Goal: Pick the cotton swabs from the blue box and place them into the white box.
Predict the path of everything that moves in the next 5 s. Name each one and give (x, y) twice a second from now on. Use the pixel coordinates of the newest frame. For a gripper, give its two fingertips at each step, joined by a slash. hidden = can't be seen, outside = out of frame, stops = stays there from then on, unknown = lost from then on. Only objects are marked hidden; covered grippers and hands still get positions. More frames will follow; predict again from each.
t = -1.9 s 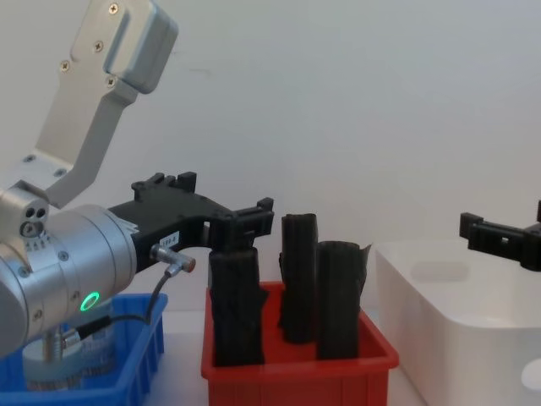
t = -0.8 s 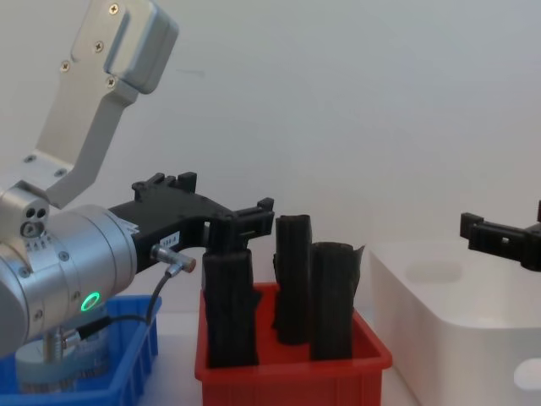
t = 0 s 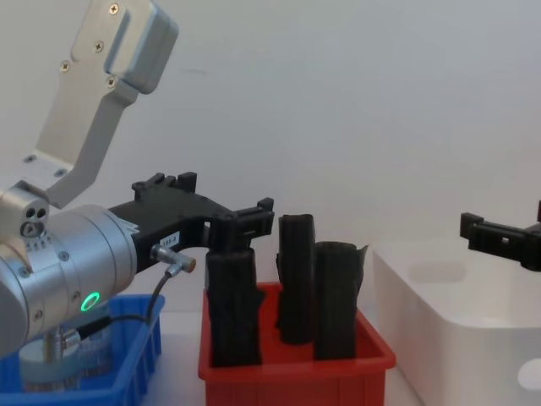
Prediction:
black roll of garbage bags: (336, 313) (336, 313) (336, 313) (336, 313) (336, 313) (336, 313) (336, 313) (336, 313) (336, 313) (334, 314) (331, 300)
right gripper: (466, 227)/(539, 213) (466, 227)/(539, 213) (453, 230)/(526, 216) (421, 237)/(488, 222) (386, 245)/(449, 229) (349, 253)/(410, 235) (316, 265)/(375, 243) (302, 283)/(358, 259) (293, 291)/(350, 265) (297, 291)/(343, 270) (300, 275)/(341, 257)

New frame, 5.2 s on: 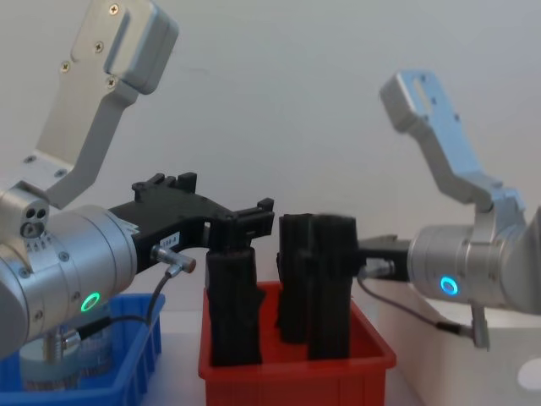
black roll of garbage bags: (330, 291) (355, 204) (418, 145) (457, 133) (463, 170) (490, 230) (514, 331) (526, 372) stops
left gripper: (267, 215)/(189, 186) (267, 215)/(189, 186) (267, 215)/(189, 186) (267, 215)/(189, 186) (267, 215)/(189, 186) (267, 215)/(189, 186) (262, 216)/(184, 186) (217, 238)/(138, 206) (124, 287)/(41, 253) (63, 332)/(1, 297) (83, 320)/(15, 286)
right gripper: (300, 264)/(341, 247) (328, 169)/(372, 157) (391, 108)/(439, 99) (430, 96)/(479, 88) (436, 135)/(484, 126) (452, 153)/(505, 142) (451, 162)/(517, 149) (450, 165)/(524, 150) stops

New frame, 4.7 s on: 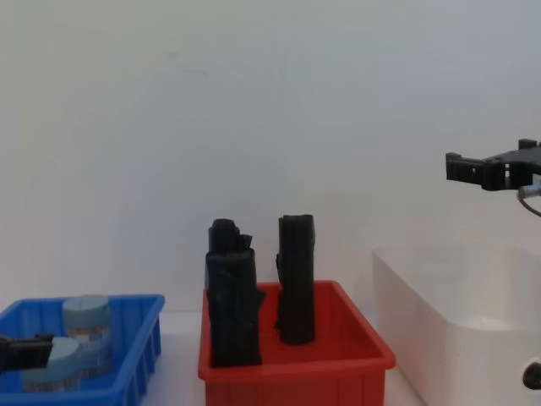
cotton swab jar with light blue lid: (51, 378) (51, 378) (51, 378) (51, 378) (51, 378) (51, 378) (49, 378) (47, 378) (52, 359) (69, 272) (85, 185)
left gripper: (47, 349)/(0, 313) (107, 301)/(25, 268) (138, 296)/(58, 268) (120, 316)/(39, 290) (102, 335)/(20, 311) (98, 355)/(15, 335) (91, 368)/(14, 351) (84, 369)/(19, 356) (89, 351)/(24, 336) (105, 261)/(38, 245) (121, 172)/(52, 154)
right gripper: (451, 166)/(525, 151) (451, 166)/(525, 151) (451, 166)/(525, 151) (451, 166)/(525, 151) (451, 166)/(525, 151) (451, 166)/(525, 151) (451, 166)/(525, 151) (451, 166)/(525, 151) (448, 164)/(521, 150) (431, 156)/(502, 140) (414, 149)/(483, 131)

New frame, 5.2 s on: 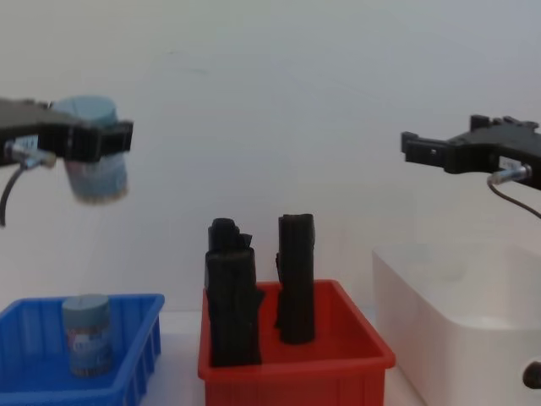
cotton swab jar with light blue lid: (91, 150) (127, 106) (173, 100) (210, 97) (225, 100) (236, 103) (249, 112) (257, 117) (255, 119) (255, 119) (256, 114)
left gripper: (128, 136)/(57, 118) (160, 90)/(86, 74) (205, 82)/(133, 68) (243, 80)/(170, 65) (259, 83)/(187, 68) (270, 87)/(198, 72) (281, 97)/(211, 81) (289, 101)/(218, 86) (288, 103)/(217, 88) (286, 104)/(215, 89) (287, 105)/(213, 90)
right gripper: (407, 145)/(476, 128) (366, 140)/(431, 115) (340, 168)/(403, 137) (291, 184)/(352, 146) (269, 185)/(330, 145) (254, 184)/(316, 144) (245, 173)/(309, 134) (232, 176)/(296, 135) (228, 174)/(292, 134) (230, 164)/(286, 130) (233, 158)/(283, 131)

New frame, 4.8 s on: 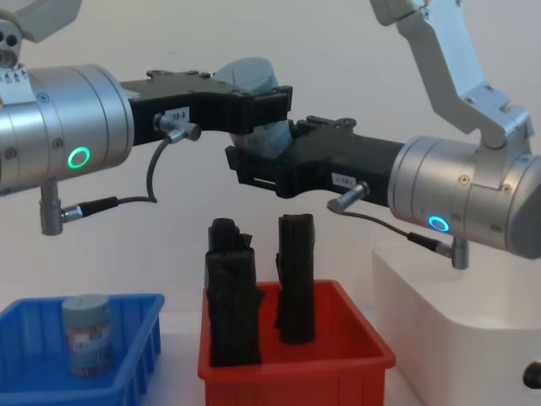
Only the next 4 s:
cotton swab jar with light blue lid: (256, 116) (257, 111) (299, 117) (348, 131) (416, 184) (453, 273) hidden hidden hidden
left gripper: (286, 102)/(214, 88) (288, 108)/(212, 92) (292, 109)/(213, 90) stops
right gripper: (232, 160)/(282, 133) (234, 156)/(284, 129) (267, 158)/(318, 132) (309, 162)/(360, 135) (386, 167)/(434, 144) (469, 176)/(511, 155) outside outside outside

